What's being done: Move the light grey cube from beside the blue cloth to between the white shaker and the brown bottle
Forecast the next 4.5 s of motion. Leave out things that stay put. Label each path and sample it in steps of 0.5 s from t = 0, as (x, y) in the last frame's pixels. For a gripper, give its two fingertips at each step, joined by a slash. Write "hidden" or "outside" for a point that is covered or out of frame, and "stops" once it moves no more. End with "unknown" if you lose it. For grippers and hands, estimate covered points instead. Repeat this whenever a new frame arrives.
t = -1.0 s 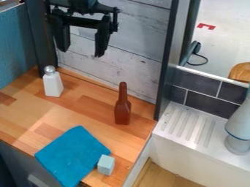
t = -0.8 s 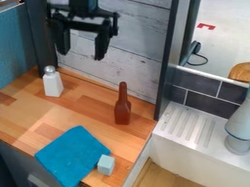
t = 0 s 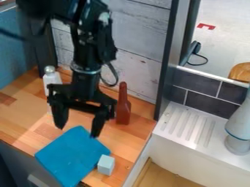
light grey cube: (106, 165) (106, 165) (106, 165) (106, 165) (107, 165) (103, 144) (96, 107) (77, 87) (65, 100) (60, 110)
black robot gripper: (61, 129)/(93, 137) (69, 156)/(98, 166) (80, 168)/(107, 179) (90, 169)/(116, 179) (96, 171)/(116, 178) (93, 150)/(110, 155) (86, 114)/(104, 117) (68, 92)/(85, 94) (57, 105)/(72, 107) (52, 114)/(66, 117)

